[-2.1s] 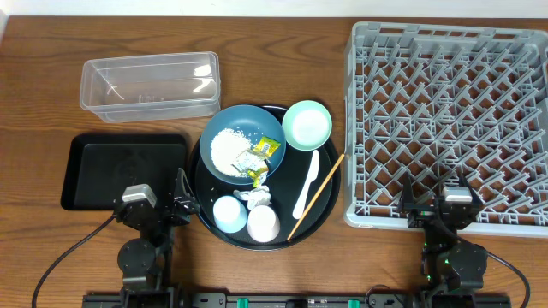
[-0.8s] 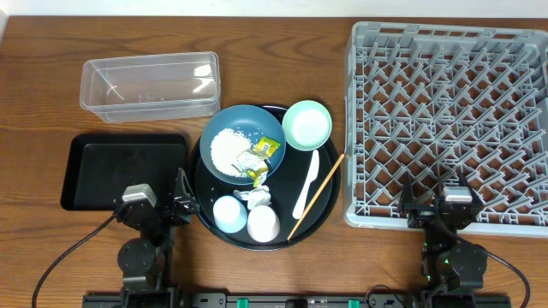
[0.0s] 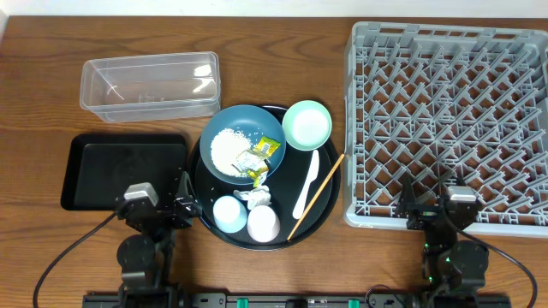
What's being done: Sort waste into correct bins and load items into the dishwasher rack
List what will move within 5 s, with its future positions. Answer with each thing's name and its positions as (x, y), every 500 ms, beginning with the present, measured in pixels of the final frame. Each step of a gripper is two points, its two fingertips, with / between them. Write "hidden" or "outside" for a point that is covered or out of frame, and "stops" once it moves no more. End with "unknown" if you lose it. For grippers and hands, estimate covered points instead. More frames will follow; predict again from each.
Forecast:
yellow and silver wrapper: (256, 160) (256, 160) (256, 160) (256, 160) (258, 157) (263, 150) (228, 108) (193, 91) (188, 90) stops
robot's left gripper: (145, 183)/(185, 175) (160, 156)/(200, 149) (181, 149)/(217, 137) (218, 158)/(252, 146) (234, 172)/(268, 161) (253, 166)/(254, 166) (222, 108)/(222, 107) (159, 69)/(164, 66) (184, 95)/(205, 86) (250, 137)/(276, 137) (270, 162)/(295, 168)
robot's right gripper: (407, 176)/(455, 179) (407, 167)/(455, 169) (386, 163)/(429, 164) (383, 163)/(425, 164) stops

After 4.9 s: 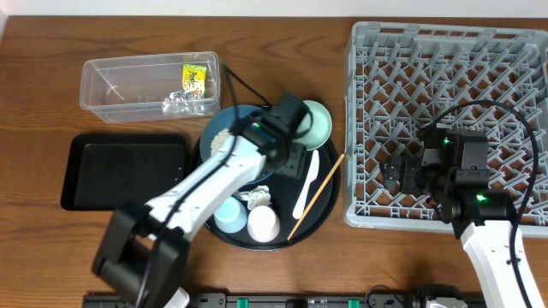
large blue bowl: (242, 145) (242, 145) (240, 145) (231, 149) (226, 152) (213, 140) (180, 143) (151, 151) (139, 144) (134, 140) (133, 136)
white rice: (232, 152) (232, 152) (230, 153) (223, 156) (219, 159) (206, 149) (177, 155) (151, 169) (137, 168) (141, 179) (141, 180)
small mint green bowl: (307, 125) (307, 125) (306, 124) (302, 121) (297, 118) stops
robot's left gripper: (270, 158)/(296, 164) (268, 161)/(293, 168) (266, 167)/(288, 173) (267, 162)/(268, 163) (262, 167)/(263, 167) (261, 150)/(262, 150) (218, 140)/(219, 140) (177, 131)/(177, 130) (146, 120)/(146, 120) (131, 121)/(131, 120) (125, 116)/(124, 115)

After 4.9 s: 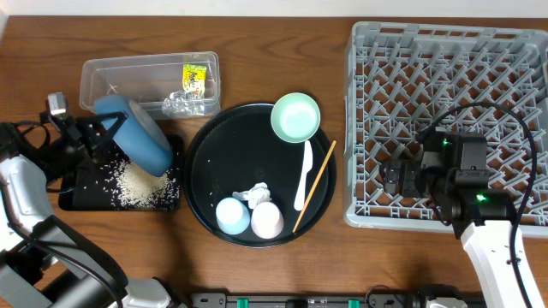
large blue bowl: (134, 136) (130, 137) (140, 135) (179, 133) (228, 137) (239, 143) (238, 147) (239, 150) (241, 152) stops
robot's left gripper: (125, 116)/(124, 115) (122, 117)/(122, 117) (124, 119)/(124, 119) (182, 115)/(182, 115) (263, 133)/(264, 133) (273, 146)/(274, 146) (266, 149)/(279, 152) (244, 148)/(267, 152) (134, 170)/(170, 155) (119, 177)/(157, 156) (119, 177)/(157, 156)
robot's right gripper: (382, 168)/(423, 171) (382, 169)/(423, 171) (382, 169)/(423, 171) (382, 169)/(423, 172) (382, 168)/(423, 171) (382, 168)/(423, 172) (379, 169)/(419, 172) (377, 167)/(415, 170) (334, 149)/(370, 141) (283, 160)/(302, 158) (272, 164)/(279, 165)

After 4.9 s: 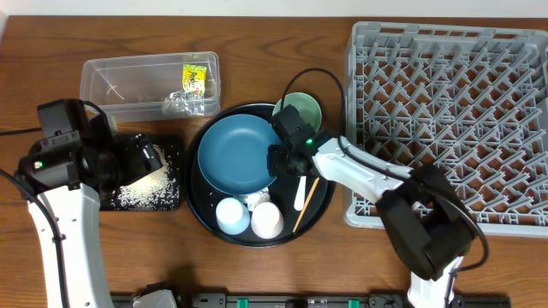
large blue bowl: (241, 154) (238, 156) (269, 115) (426, 48) hidden hidden (522, 90) (511, 89) (500, 89) stops
robot's right gripper: (271, 166)/(283, 167) (276, 162)/(276, 162) (286, 115)/(286, 115) (495, 51)/(495, 51) outside outside (540, 80)/outside (490, 89)/(537, 86) (432, 82)/(477, 76) (311, 97)/(344, 82) (298, 112)/(321, 104)

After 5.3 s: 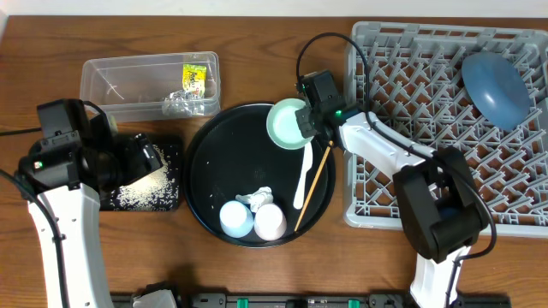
small mint green bowl: (291, 123) (402, 78) (487, 47) (471, 73) (462, 75) (447, 78) (420, 89) hidden (416, 92) stops
robot's right gripper: (311, 115)/(311, 115) (390, 37)/(390, 37) (507, 65)/(507, 65) (488, 71)/(488, 71) (480, 75)/(480, 75) (453, 74)/(461, 73) (404, 95)/(434, 87) (371, 79)/(412, 73) (291, 161)/(328, 141) (262, 226)/(285, 190) (257, 243)/(275, 210)

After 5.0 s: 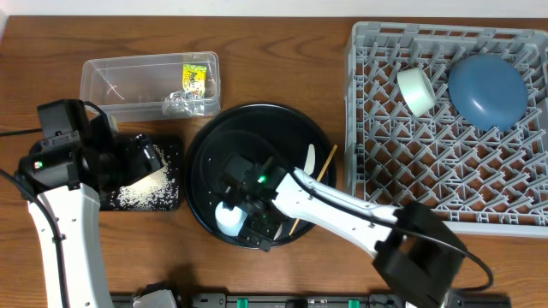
pale pink cup: (268, 223) (266, 220) (266, 217) (266, 215) (319, 156) (432, 133) (455, 143) (452, 150) hidden hidden (448, 151)
robot's right gripper: (257, 243)/(275, 210) (259, 232)/(276, 205) (257, 224)/(272, 202) (260, 217)/(274, 198) (323, 156)/(345, 144) (433, 129)/(461, 132) (449, 134)/(475, 140) (442, 139)/(475, 145) (410, 110)/(446, 111) (272, 171)/(297, 146) (224, 224)/(242, 193)

